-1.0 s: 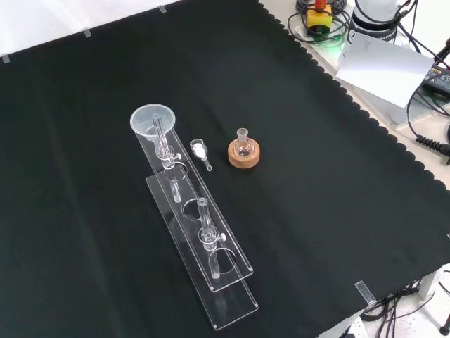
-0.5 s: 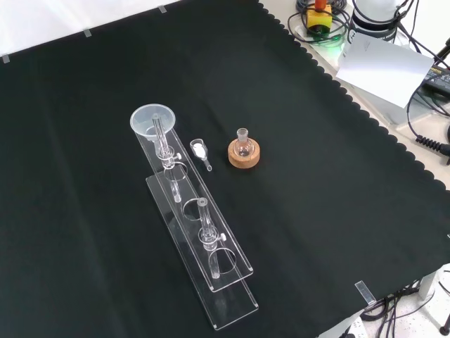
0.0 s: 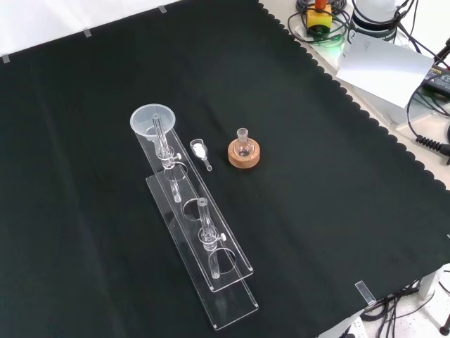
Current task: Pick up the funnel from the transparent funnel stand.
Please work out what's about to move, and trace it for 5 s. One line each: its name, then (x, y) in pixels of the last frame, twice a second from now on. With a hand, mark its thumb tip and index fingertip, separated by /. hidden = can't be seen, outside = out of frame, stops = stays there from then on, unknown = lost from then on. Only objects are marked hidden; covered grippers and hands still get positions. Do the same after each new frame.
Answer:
white robot hand: outside outside outside (170, 49)/(118, 46) (176, 76)/(118, 73) (185, 89)/(119, 89) (195, 99)/(122, 103) (200, 106)/(127, 115) (199, 113)/(127, 123) (196, 117)/(124, 126) (194, 123)/(122, 132)

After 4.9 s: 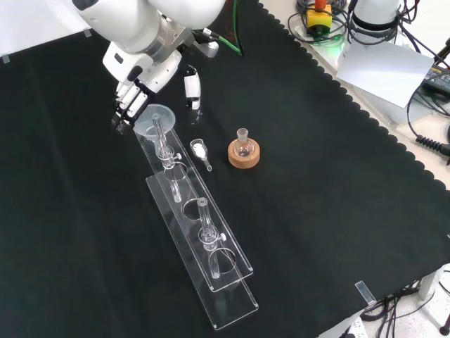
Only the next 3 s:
white robot hand: (195, 122)/(123, 132) (191, 125)/(120, 134) (190, 125)/(121, 136) (188, 127)/(117, 142) (187, 127)/(121, 142) (187, 126)/(126, 137) (188, 125)/(129, 133)

